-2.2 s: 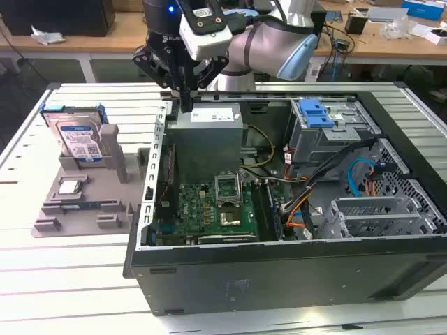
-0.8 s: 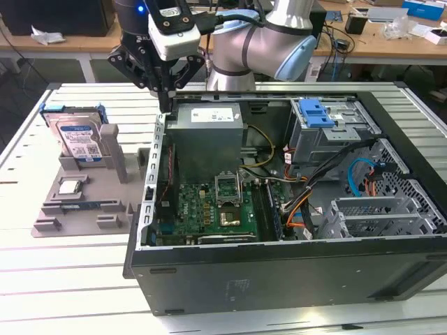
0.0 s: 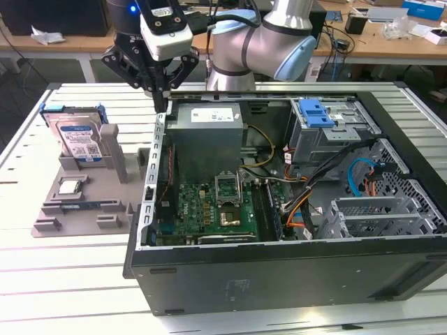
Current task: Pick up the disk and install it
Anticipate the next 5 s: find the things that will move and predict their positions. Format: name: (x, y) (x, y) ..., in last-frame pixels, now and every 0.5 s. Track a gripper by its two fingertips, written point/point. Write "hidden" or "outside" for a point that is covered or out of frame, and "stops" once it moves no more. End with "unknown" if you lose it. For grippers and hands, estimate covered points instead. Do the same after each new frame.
black two-finger robot gripper: (159, 112)/(163, 112) (154, 113)/(159, 112) (149, 113)/(154, 112) (145, 113)/(150, 112) (140, 113)/(145, 112) (134, 113)/(139, 112) (128, 113)/(133, 112) (121, 113)/(127, 112) (114, 113)/(119, 112) (107, 113)/(112, 112) (101, 112)/(107, 112)

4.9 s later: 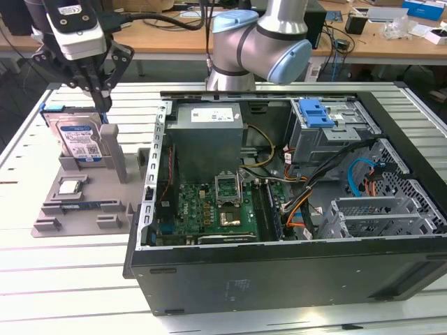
black two-finger robot gripper: (102, 112)/(107, 112) (97, 112)/(103, 111) (93, 112)/(99, 111) (91, 112)/(96, 111) (87, 112)/(93, 111) (84, 112)/(89, 111) (80, 112)/(85, 111) (77, 112)/(82, 112) (73, 113)/(79, 112) (70, 113)/(75, 112) (65, 113)/(70, 112)

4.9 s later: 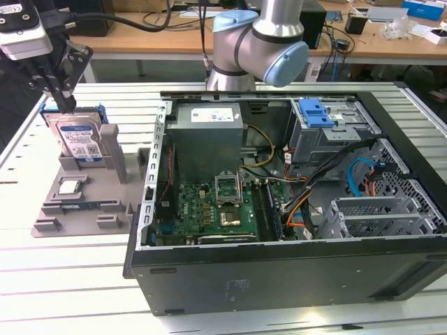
black two-finger robot gripper: (66, 113)/(71, 112) (61, 113)/(67, 112) (54, 111)/(59, 110) (47, 109)/(52, 107) (43, 106)/(48, 105) (38, 103)/(43, 102) (33, 100)/(38, 99) (29, 97)/(34, 96) stops

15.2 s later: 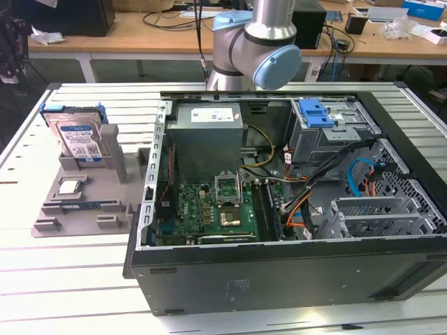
black two-finger robot gripper: (21, 95)/(23, 93) (19, 98)/(24, 91) (17, 100)/(25, 89) (16, 101)/(27, 87) (19, 99)/(31, 84) (23, 96)/(35, 81) (28, 93)/(40, 78) (32, 91)/(44, 76) (35, 91)/(47, 77) (38, 92)/(50, 77) (41, 92)/(52, 77)

